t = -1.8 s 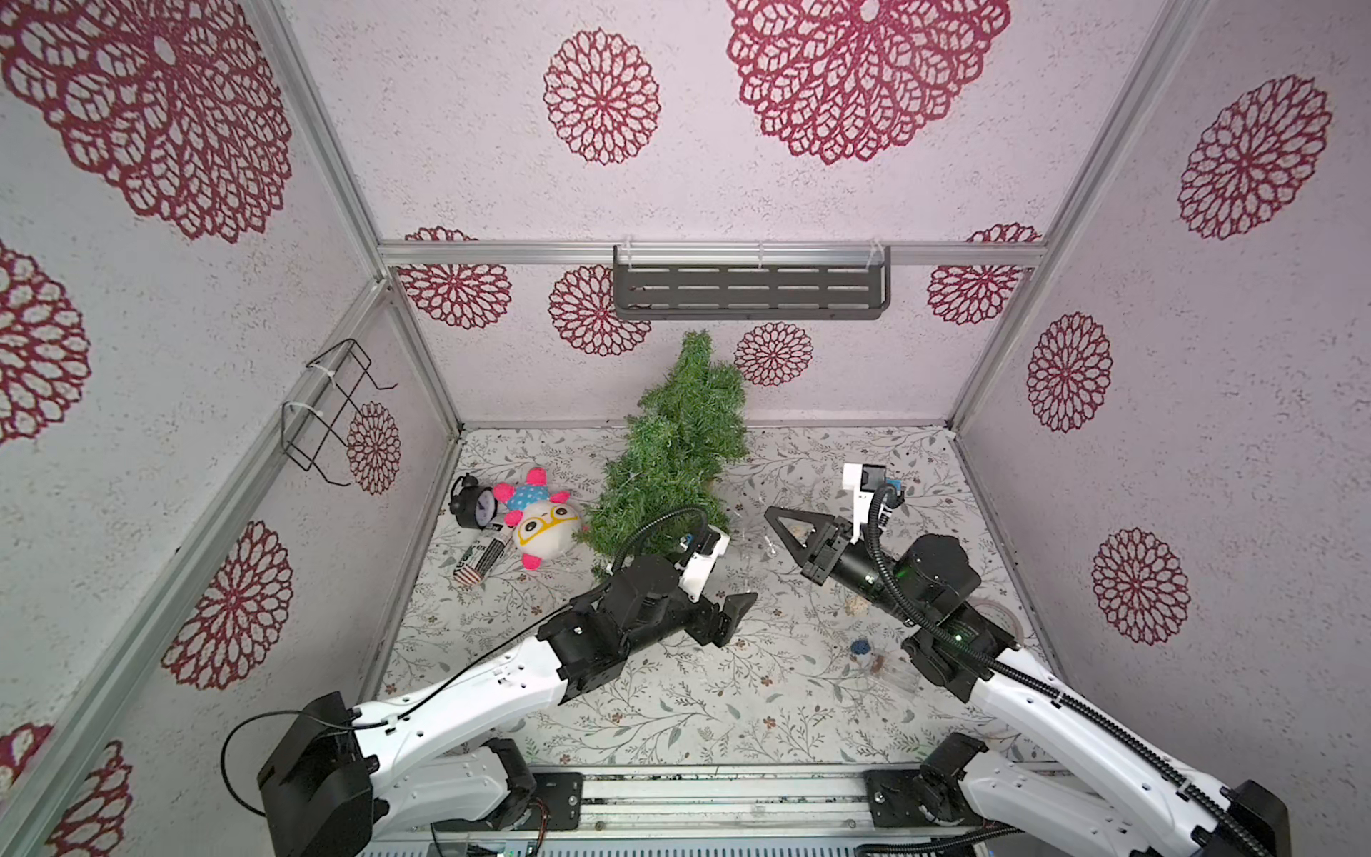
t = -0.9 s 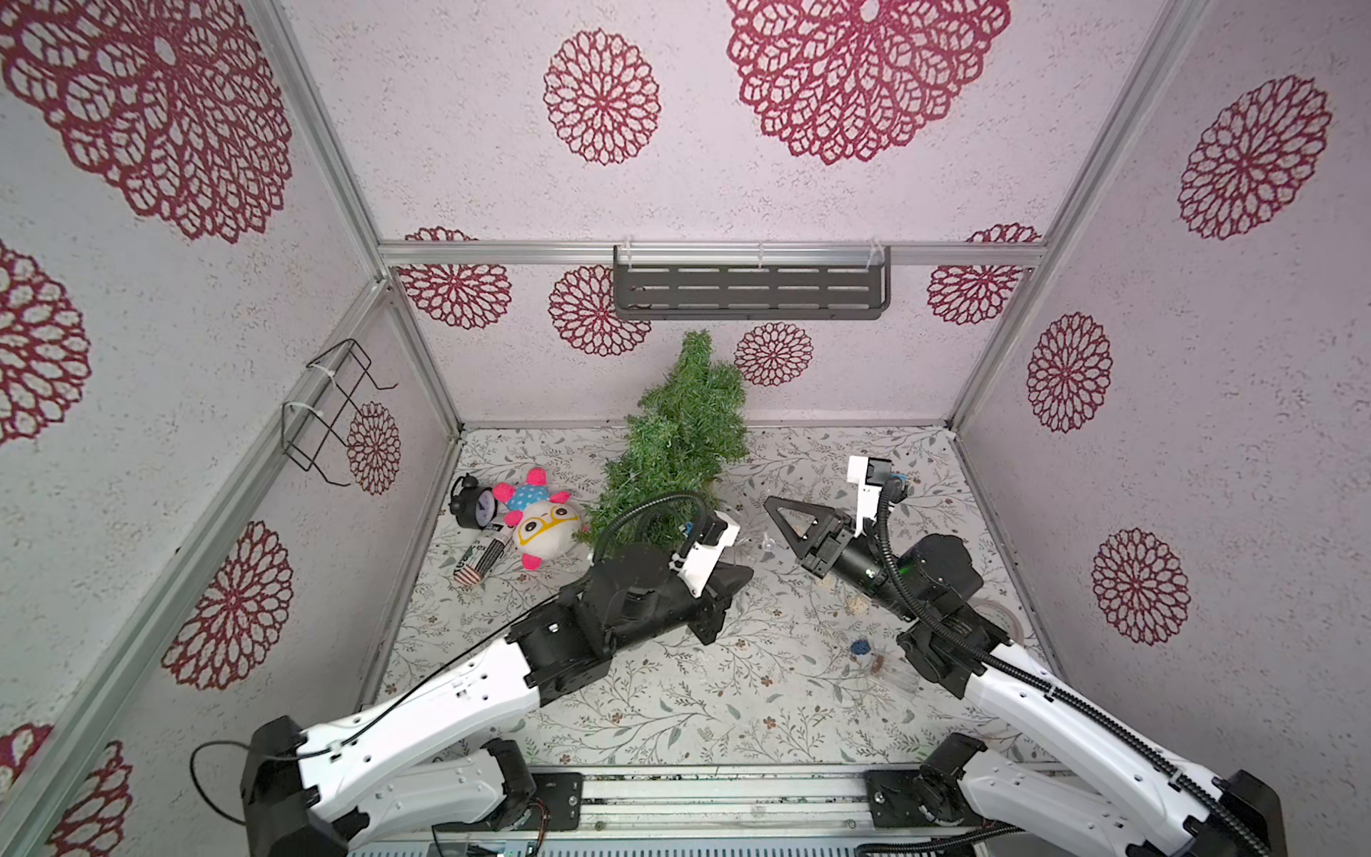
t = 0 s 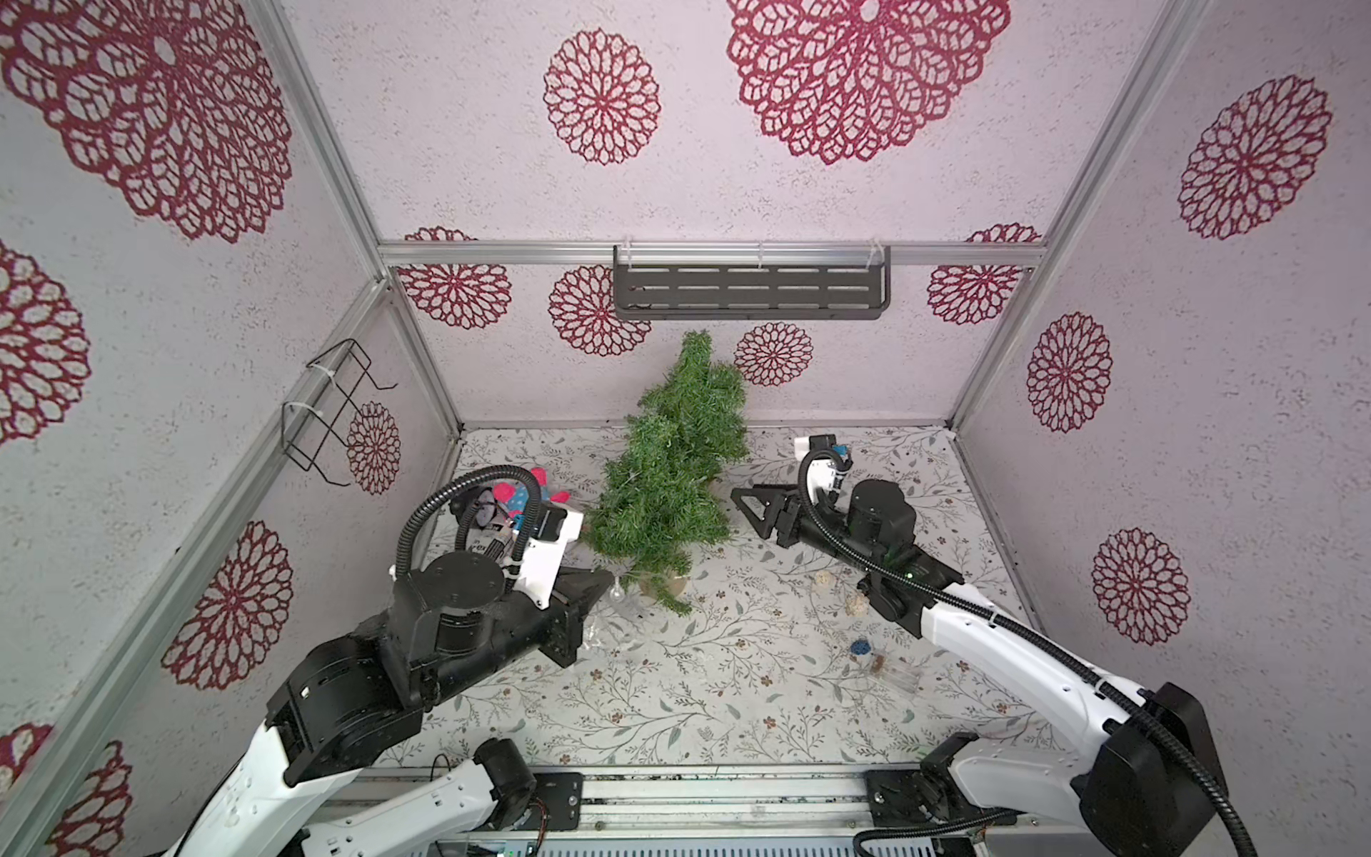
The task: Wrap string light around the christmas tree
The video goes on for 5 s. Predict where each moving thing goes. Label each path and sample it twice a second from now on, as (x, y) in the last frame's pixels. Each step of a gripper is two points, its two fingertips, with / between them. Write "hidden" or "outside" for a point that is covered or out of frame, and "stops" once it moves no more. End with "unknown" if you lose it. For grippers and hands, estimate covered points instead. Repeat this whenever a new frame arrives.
light green christmas tree: (653, 510) (650, 513) (644, 517) (640, 522) (674, 529) (698, 534) (703, 542) (707, 546) (716, 551) stops
thin wire string light: (628, 574) (599, 562) (579, 552) (568, 546) (579, 549) (599, 548) (619, 532) (645, 514) (651, 508) (658, 499) (666, 484)
robot's left gripper: (611, 576)/(613, 577) (517, 544)/(519, 544) (485, 492)/(488, 492) (472, 469)/(474, 469) (515, 461)/(518, 461) (561, 484)/(562, 484) (573, 438)/(575, 439) (624, 413)/(625, 414) (639, 406)/(640, 407) (646, 407)/(648, 408) (674, 393)/(675, 395)
robot's right gripper: (733, 493)/(752, 489) (704, 484)/(733, 466) (635, 475)/(668, 443) (626, 466)/(635, 457) (657, 477)/(663, 470) (697, 482)/(703, 475) (699, 498)/(704, 490) (701, 503)/(709, 491) (712, 517)/(727, 486) (771, 462)/(779, 450) (737, 427)/(745, 420)

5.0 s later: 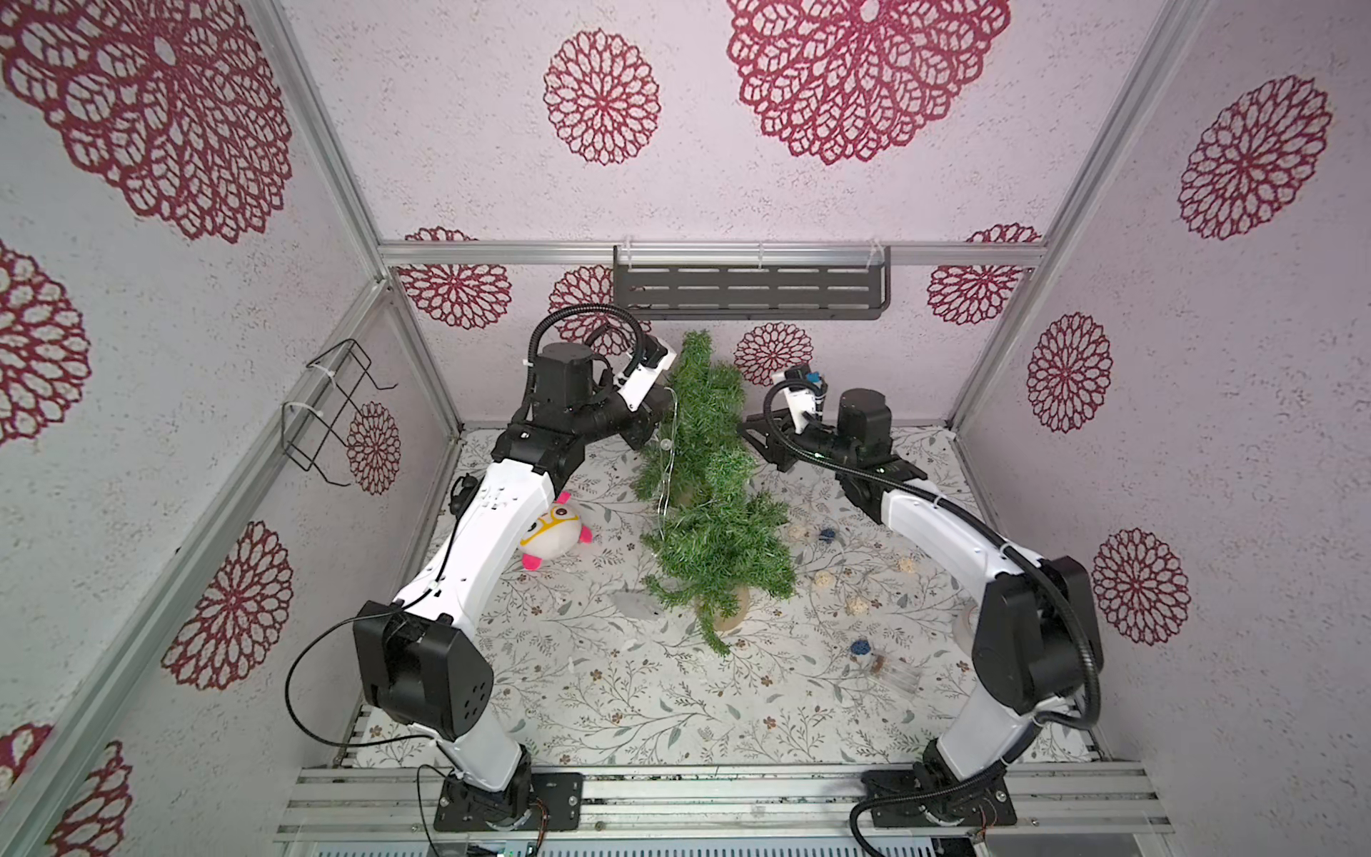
thin wire string light: (666, 484) (677, 472) (681, 469) (683, 469) (690, 470) (691, 476) (694, 484) (691, 504) (689, 524) (696, 549) (724, 569)
robot's left gripper: (674, 393)/(675, 395) (696, 383)/(698, 384) (700, 381)/(702, 382) (701, 394)/(702, 395) (709, 377)/(710, 378) (703, 393)/(705, 394) (704, 413)/(706, 415) (687, 434)/(705, 451) (647, 444)/(671, 456) (663, 518)/(688, 533) (737, 579)/(768, 614)
robot's right gripper: (737, 427)/(745, 420) (685, 457)/(696, 435) (679, 465)/(689, 442) (685, 457)/(699, 428) (678, 448)/(688, 428) (708, 434)/(708, 433) (758, 418)/(758, 418) (826, 433)/(826, 433) (881, 450)/(882, 450) (834, 523)/(834, 523) (798, 542)/(798, 542)

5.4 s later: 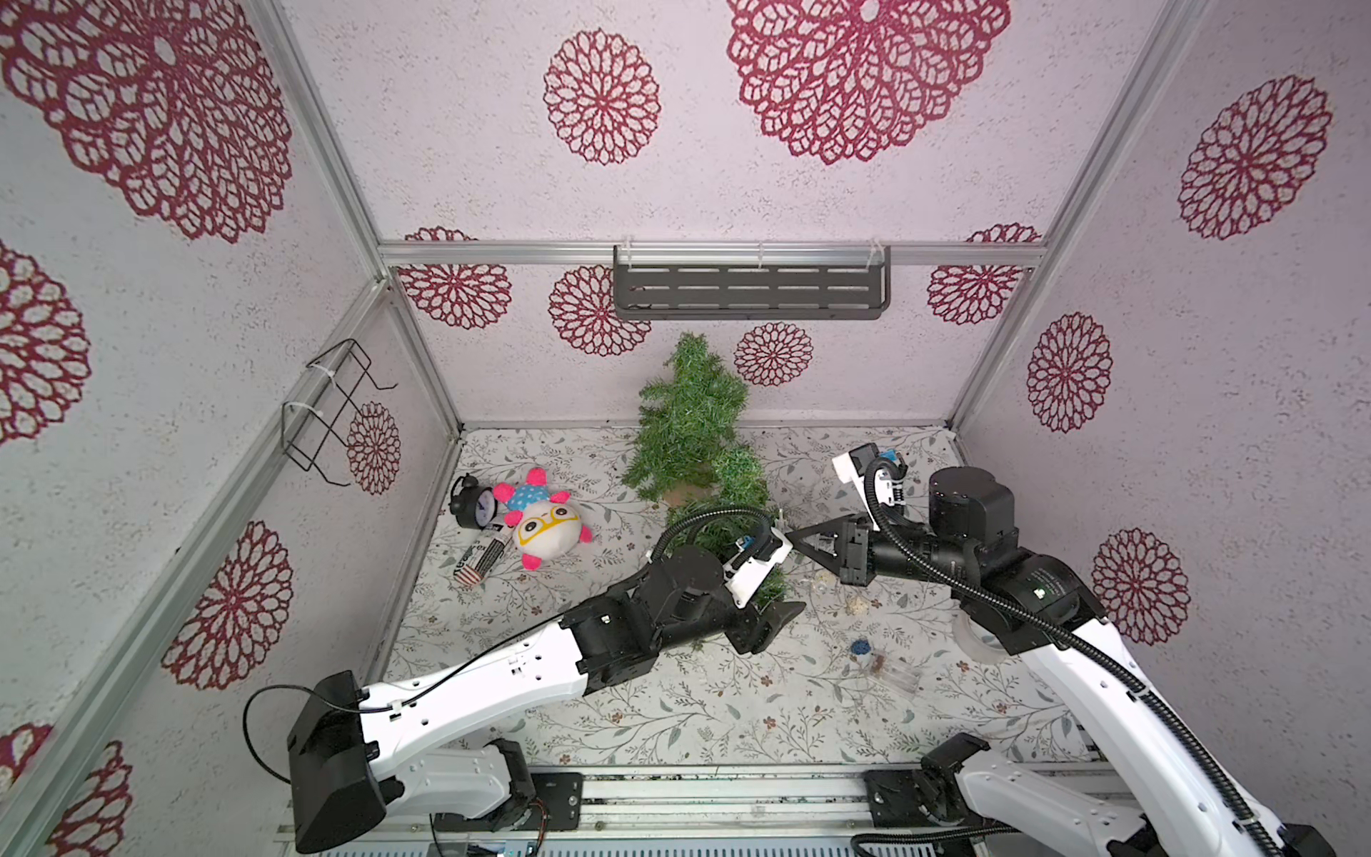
thin wire string light: (739, 566) (745, 560) (723, 548) (701, 532) (701, 516) (709, 502) (716, 493) (721, 489) (724, 495) (724, 509) (726, 519)
robot's left gripper: (772, 571)/(803, 607) (786, 602)/(788, 604) (695, 596)/(697, 598) (630, 547)/(632, 548) (626, 495)/(628, 496) (663, 452)/(664, 453) (706, 423)/(707, 424) (728, 409)/(729, 411) (732, 415)/(733, 417) (703, 444)/(719, 462) (670, 453)/(694, 471)
robot's right gripper: (787, 539)/(787, 539) (779, 542)/(780, 541) (777, 523)/(793, 516) (757, 510)/(783, 493) (771, 475)/(790, 463) (764, 454)/(775, 451) (732, 455)/(748, 440) (714, 454)/(732, 434) (728, 441)/(728, 441) (772, 445)/(773, 445) (784, 491)/(785, 491)

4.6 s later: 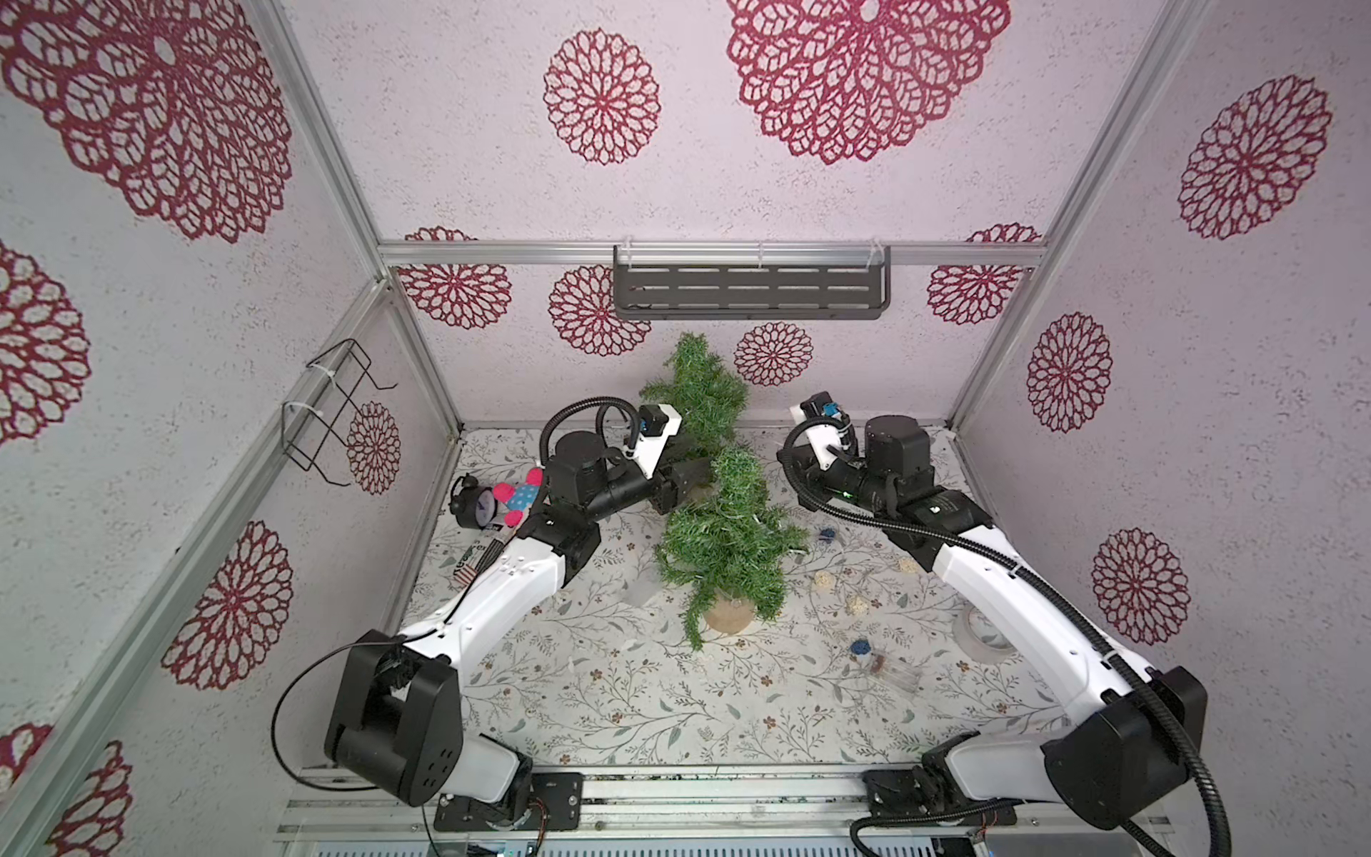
light green christmas tree: (728, 544) (728, 544) (728, 544) (730, 544) (733, 546) (713, 540) (658, 534) (619, 528) stops
thin wire string light: (724, 512) (726, 521) (730, 527) (735, 531) (737, 536) (724, 540) (666, 534) (625, 528) (616, 525) stops
robot's left gripper: (693, 440)/(712, 462) (664, 457)/(689, 475) (678, 477)/(719, 509) (701, 485)/(743, 516) (717, 472)/(756, 502) (714, 481)/(737, 499) (637, 473)/(657, 483) (586, 476)/(625, 489) (562, 501)/(622, 515) (539, 509)/(599, 510) (617, 543)/(671, 556)
robot's right gripper: (778, 457)/(779, 457) (789, 501)/(789, 501) (778, 571)/(784, 567) (805, 542)/(827, 538) (779, 591)/(795, 602) (719, 577)/(733, 590) (663, 553)/(675, 563) (627, 548)/(637, 557) (648, 551)/(665, 566) (696, 534)/(716, 545) (717, 454)/(754, 447)

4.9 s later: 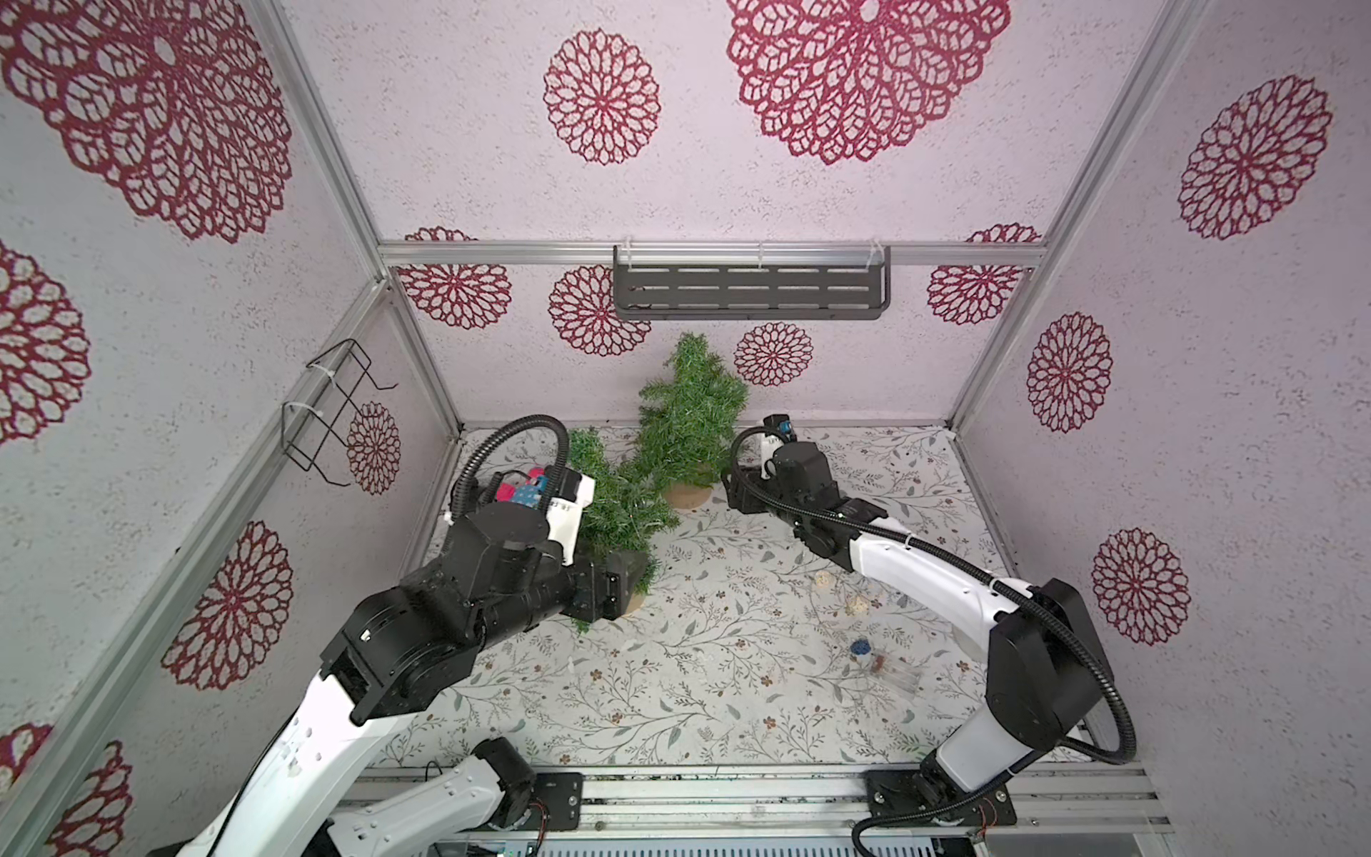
dark green christmas tree: (690, 424) (690, 424) (688, 424) (728, 448) (802, 489) (861, 517) (826, 489) (812, 478) stops
string light with blue and beige balls: (853, 593) (853, 593) (853, 593) (853, 593) (866, 603) (882, 614) stops
robot's left gripper: (597, 549)/(649, 559) (643, 514)/(697, 527) (627, 500)/(683, 512) (612, 474)/(674, 483) (676, 464)/(732, 479) (702, 466)/(753, 484) (711, 470)/(761, 488) (713, 481)/(762, 501) (722, 492)/(769, 514) (746, 515)/(792, 540) (752, 529)/(798, 554)
robot's right gripper: (723, 474)/(756, 472) (675, 383)/(714, 367) (674, 376)/(691, 369) (720, 398)/(727, 395) (835, 443)/(844, 440) (866, 455)/(875, 453) (827, 436)/(835, 434) (810, 440)/(840, 430) (841, 477)/(883, 472) (861, 601)/(892, 614) (833, 627)/(861, 637)

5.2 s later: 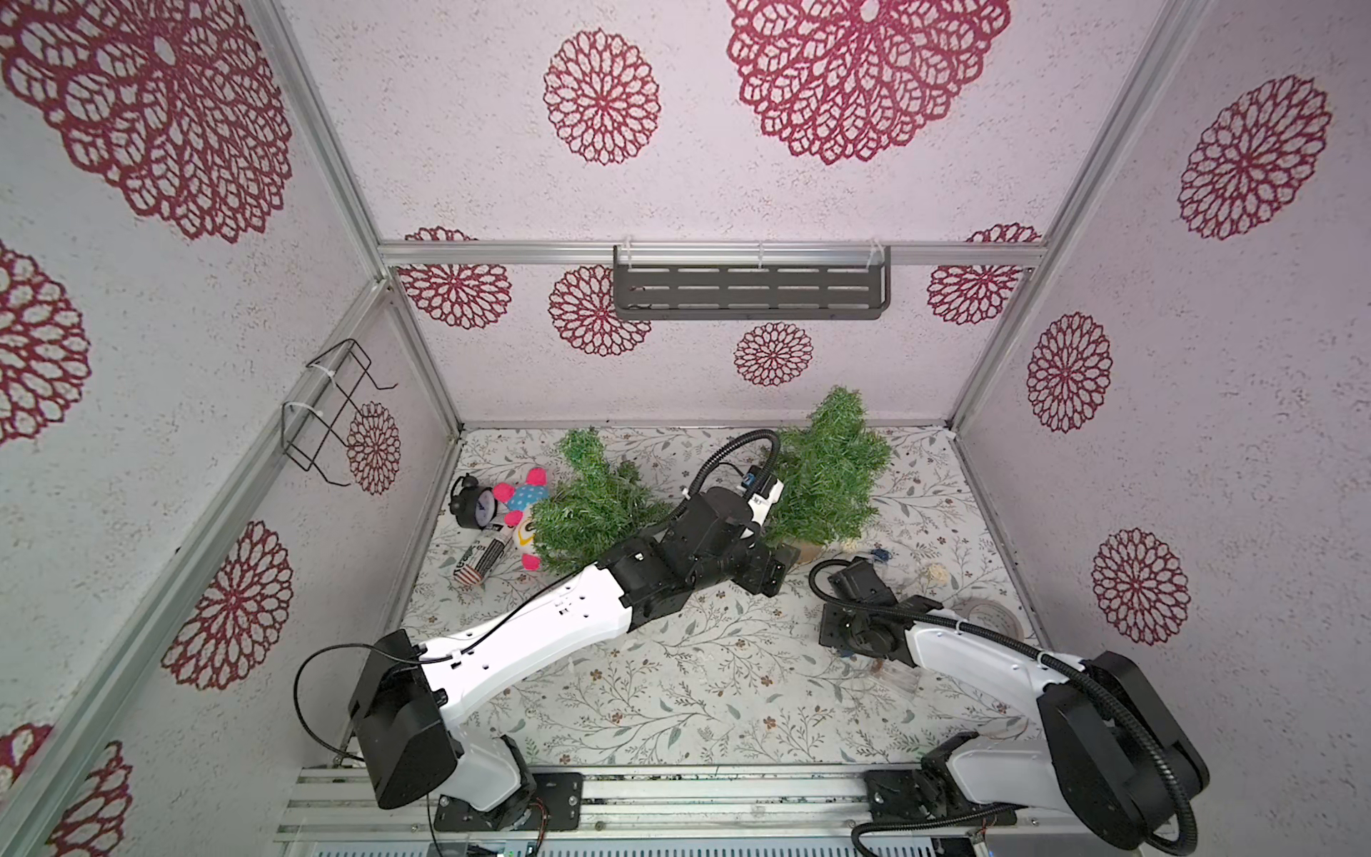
robot's left gripper: (753, 531)/(798, 555) (751, 535)/(795, 560) (753, 540)/(797, 563) (758, 551)/(801, 571) (765, 557)/(806, 579) (763, 555)/(804, 576) (758, 560)/(798, 582) (751, 561)/(792, 583) (751, 562)/(792, 584) (788, 584)/(825, 610) (842, 590)/(874, 615)
robot's right gripper: (823, 628)/(850, 635) (816, 619)/(847, 626) (816, 628)/(830, 630) (837, 604)/(838, 605) (850, 586)/(850, 586) (833, 623)/(852, 630) (823, 604)/(846, 612) (831, 588)/(844, 594) (849, 588)/(849, 588) (860, 578)/(860, 578) (864, 560)/(864, 560)

